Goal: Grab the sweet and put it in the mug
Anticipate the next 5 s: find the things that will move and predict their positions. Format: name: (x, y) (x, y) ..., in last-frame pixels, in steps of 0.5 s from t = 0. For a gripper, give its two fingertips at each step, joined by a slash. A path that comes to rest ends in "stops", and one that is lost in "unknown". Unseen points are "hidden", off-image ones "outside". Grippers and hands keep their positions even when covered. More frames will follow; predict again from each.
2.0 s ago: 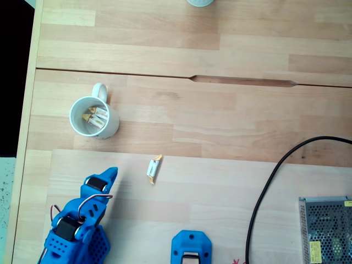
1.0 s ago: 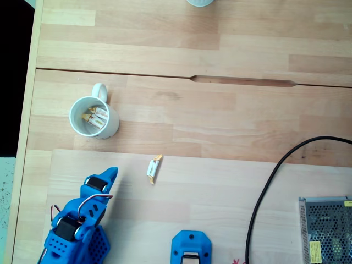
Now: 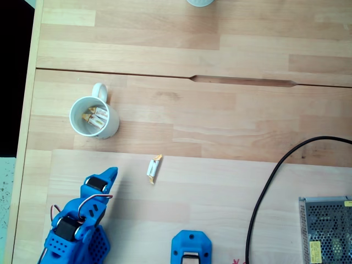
gripper: (118, 170)/(118, 170) (118, 170)/(118, 170) (118, 170)/(118, 170) (118, 170)/(118, 170) (118, 170)/(118, 170) (118, 170)/(118, 170) (118, 170)/(118, 170) (117, 167)/(117, 162) (117, 167)/(116, 162) (114, 163)/(112, 156) (127, 167)/(128, 156)

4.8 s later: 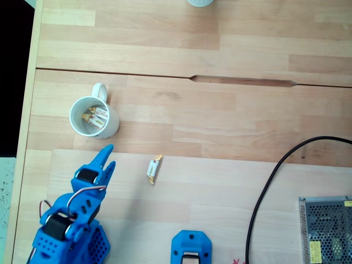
gripper: (115, 160)/(113, 150) (144, 172)/(147, 162) (152, 187)/(160, 178) (152, 185)/(162, 179) (154, 184)/(165, 179) (158, 181)/(170, 175) (152, 179)/(163, 173) (147, 177)/(157, 170) (147, 177)/(158, 171) (150, 181)/(162, 177) (154, 178)/(166, 173)

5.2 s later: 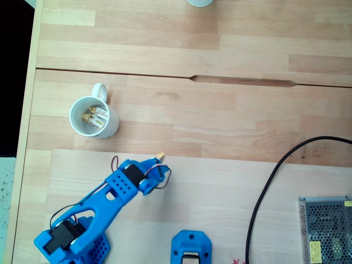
white and gold wrapped sweet: (153, 164) (153, 164) (152, 163) (150, 163) (149, 162) (149, 162) (149, 162) (148, 162) (148, 161) (147, 160) (146, 155)
gripper: (150, 174)/(161, 169) (147, 171)/(158, 165) (146, 171)/(158, 166) (146, 171)/(151, 169) (146, 171)/(151, 169) (145, 174)/(149, 172) (144, 174)/(149, 172) (144, 174)/(149, 172) (146, 172)/(150, 169) (147, 171)/(151, 168) (146, 171)/(147, 170)

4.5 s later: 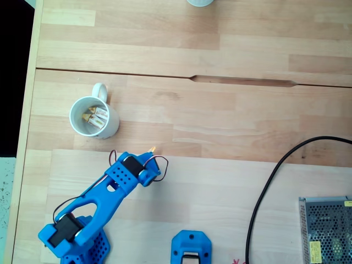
white and gold wrapped sweet: (147, 160) (146, 155) (145, 150) (144, 145) (134, 144) stops
gripper: (147, 171)/(151, 168) (146, 171)/(147, 170) (147, 170)/(147, 170) (149, 162)/(150, 161) (147, 156)/(148, 156) (149, 151)/(156, 146) (135, 136)/(140, 129) (132, 140)/(137, 133) stops

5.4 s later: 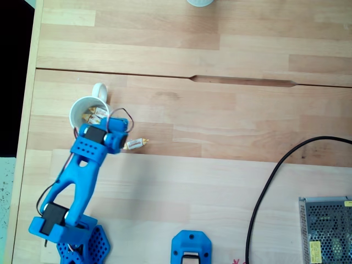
gripper: (125, 135)/(126, 127) (124, 131)/(125, 122) (128, 139)/(130, 130) (125, 146)/(128, 137) (114, 142)/(116, 133) (121, 144)/(123, 135) (132, 133)/(134, 124) (131, 138)/(133, 129) (124, 136)/(126, 127) (121, 134)/(123, 125) (120, 137)/(123, 128)

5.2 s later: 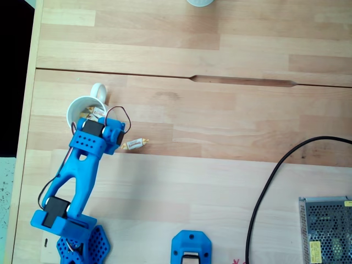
gripper: (119, 142)/(122, 133) (126, 145)/(129, 136) (127, 146)/(130, 137) (128, 146)/(128, 137) (134, 148)/(133, 139) (139, 143)/(137, 134) (141, 150)/(139, 141) (140, 155)/(138, 146) (140, 154)/(138, 145) (142, 150)/(140, 141) (143, 148)/(141, 139)

